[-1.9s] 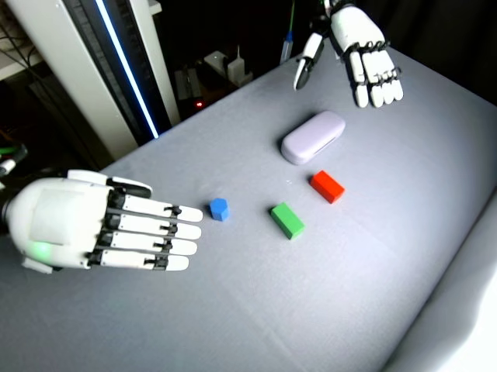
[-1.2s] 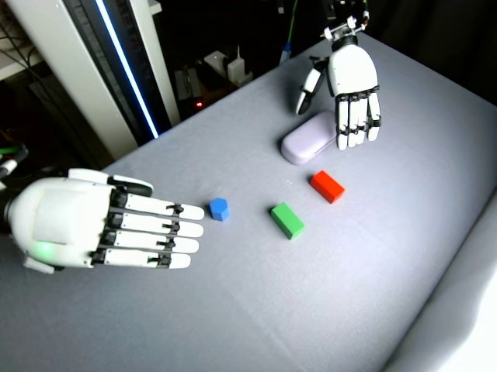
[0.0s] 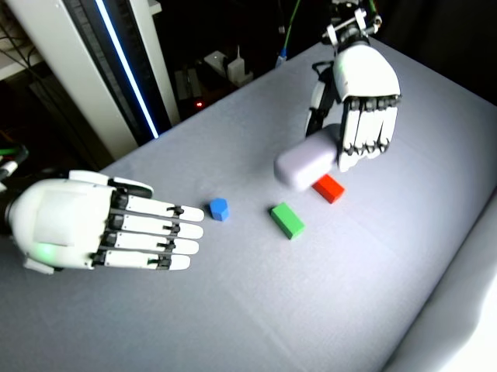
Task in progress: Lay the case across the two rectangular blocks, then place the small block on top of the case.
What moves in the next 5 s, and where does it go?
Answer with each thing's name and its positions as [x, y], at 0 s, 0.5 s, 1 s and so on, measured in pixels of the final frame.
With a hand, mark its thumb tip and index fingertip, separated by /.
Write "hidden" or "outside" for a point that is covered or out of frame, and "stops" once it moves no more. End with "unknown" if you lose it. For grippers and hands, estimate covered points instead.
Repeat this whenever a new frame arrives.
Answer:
lavender glasses case: [312, 157] [311, 182] [310, 190] [313, 193] stops
left robot hand: [152, 192]/[203, 215] [155, 191]/[206, 213] [155, 191]/[207, 213] [155, 193]/[207, 213] [158, 193]/[210, 210] [175, 186]/[228, 193] [198, 201]/[240, 199] [204, 205]/[237, 204] [209, 208]/[233, 208] stops
right robot hand: [308, 140]/[343, 170] [306, 161]/[340, 197] [305, 167]/[339, 205] [311, 170]/[339, 208] [304, 155]/[342, 192] [303, 107]/[360, 115] [309, 85]/[377, 77] [306, 85]/[374, 78] [305, 85]/[372, 80] [305, 86]/[371, 83] [303, 86]/[369, 84]

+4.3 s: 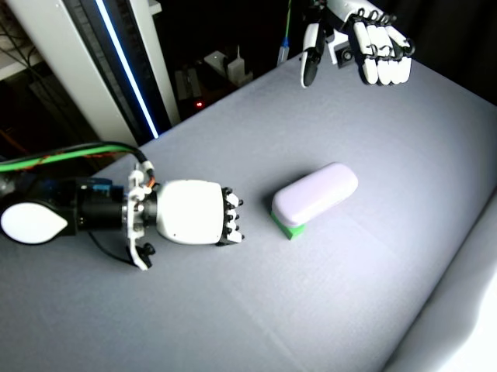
left robot hand: [212, 208]/[228, 207] [212, 208]/[229, 207] [209, 208]/[231, 208] [208, 206]/[228, 205] [210, 205]/[224, 203] [214, 201]/[231, 199] [216, 212]/[235, 211] [215, 219]/[234, 219] [209, 220]/[236, 222] [207, 213]/[242, 214] [207, 207]/[243, 206]

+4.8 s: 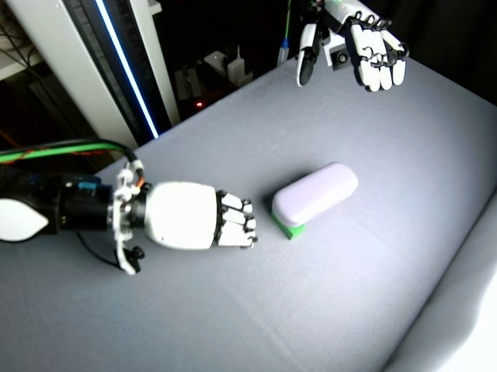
left robot hand: [207, 208]/[245, 207] [208, 205]/[240, 204] [210, 205]/[237, 204] [213, 207]/[236, 207] [214, 207]/[233, 205] [217, 201]/[236, 199] [249, 186]/[271, 182] [278, 179]/[300, 175] [292, 179]/[312, 175] [306, 180]/[323, 175] [308, 182]/[325, 178]

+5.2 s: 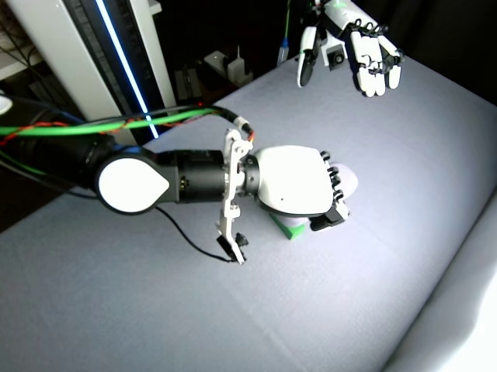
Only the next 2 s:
left robot hand: [308, 184]/[325, 179] [306, 184]/[329, 177] [305, 184]/[333, 177] [304, 184]/[336, 177] [304, 184]/[339, 177]

